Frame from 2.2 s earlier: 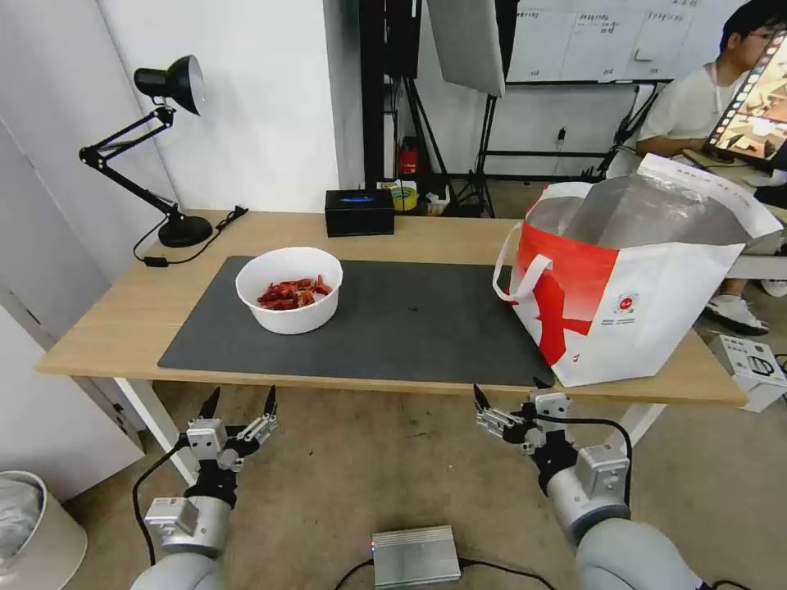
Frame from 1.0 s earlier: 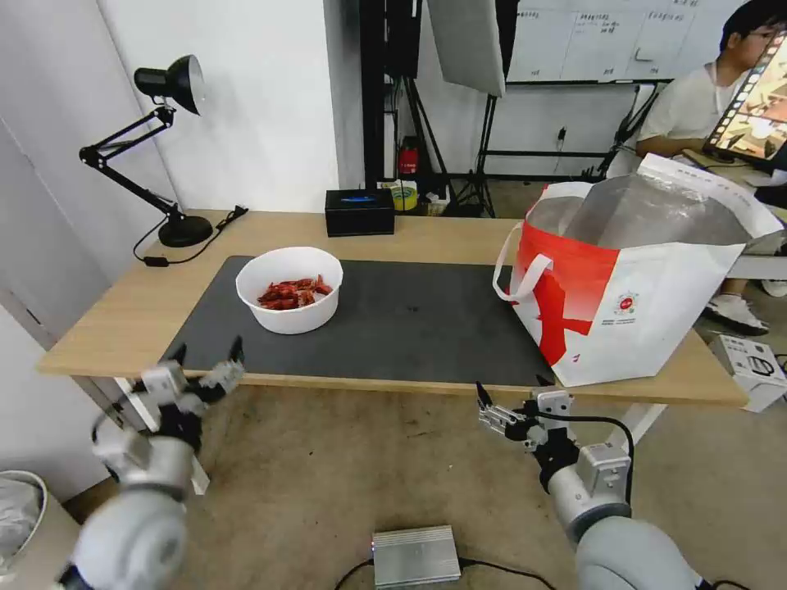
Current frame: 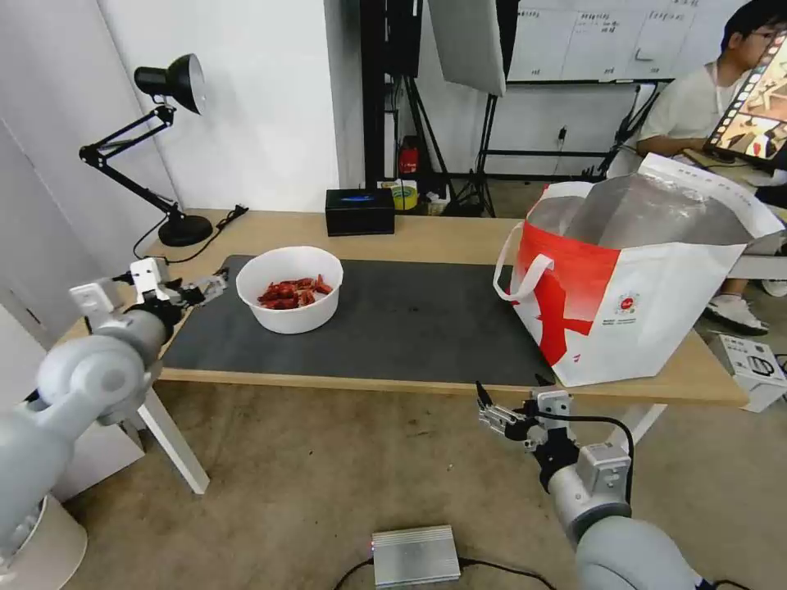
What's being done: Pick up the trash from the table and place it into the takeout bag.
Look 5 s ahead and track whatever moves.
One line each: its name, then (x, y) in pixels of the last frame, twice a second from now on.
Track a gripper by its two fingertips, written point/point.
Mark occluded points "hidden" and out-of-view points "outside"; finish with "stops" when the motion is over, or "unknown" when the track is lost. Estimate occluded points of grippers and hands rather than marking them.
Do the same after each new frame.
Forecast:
white bowl of crayfish shells: (289, 290) (289, 290) (289, 290) (289, 290) (290, 293) (288, 298) (302, 285) (339, 254) (389, 223) (454, 183) (513, 139)
robot's left gripper: (176, 281)/(225, 268) (220, 284)/(265, 272) (227, 293)/(271, 283) (235, 292)/(263, 286) (244, 288)/(247, 287) (239, 282)/(239, 282) (250, 262)/(250, 262) (286, 222)/(286, 222) (328, 193)/(328, 193) (393, 159)/(393, 159) (440, 127)/(440, 127)

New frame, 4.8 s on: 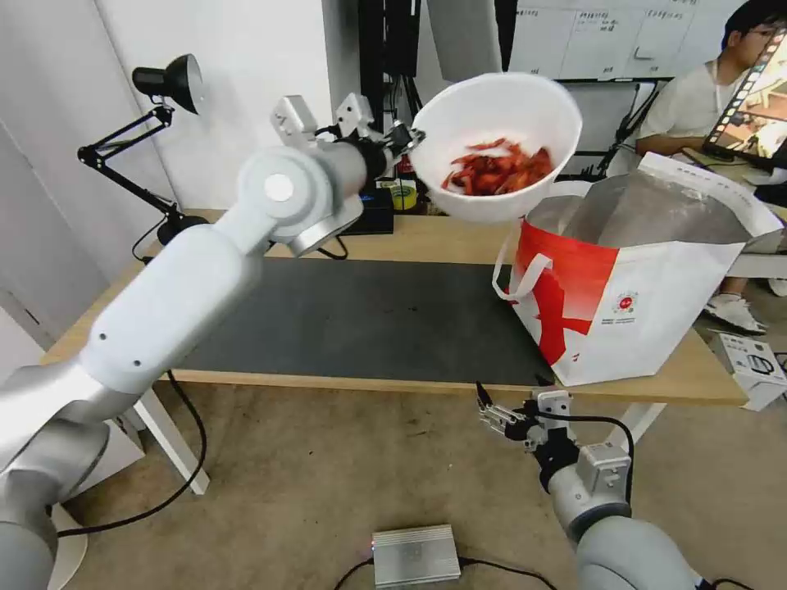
white bowl of crayfish shells: (496, 147) (539, 137) (584, 135) (594, 156) (604, 177) (604, 217) (601, 236) stops
robot's left gripper: (425, 133)/(425, 132) (463, 129)/(463, 128) (503, 129)/(504, 129) (533, 148)/(533, 147) (533, 168)/(534, 168) (514, 169)/(537, 154) (486, 176)/(537, 143) (415, 178)/(467, 170) (311, 215)/(358, 221) (253, 272)/(303, 282) (232, 299)/(284, 310)

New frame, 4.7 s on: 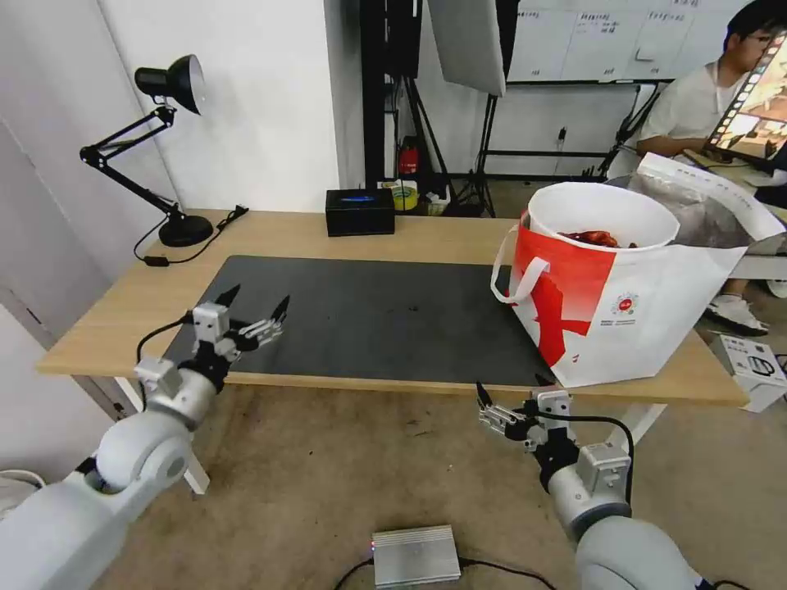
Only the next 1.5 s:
robot's left gripper: (238, 287)/(290, 298) (229, 312)/(280, 323) (205, 335)/(258, 342) (204, 337)/(258, 344)

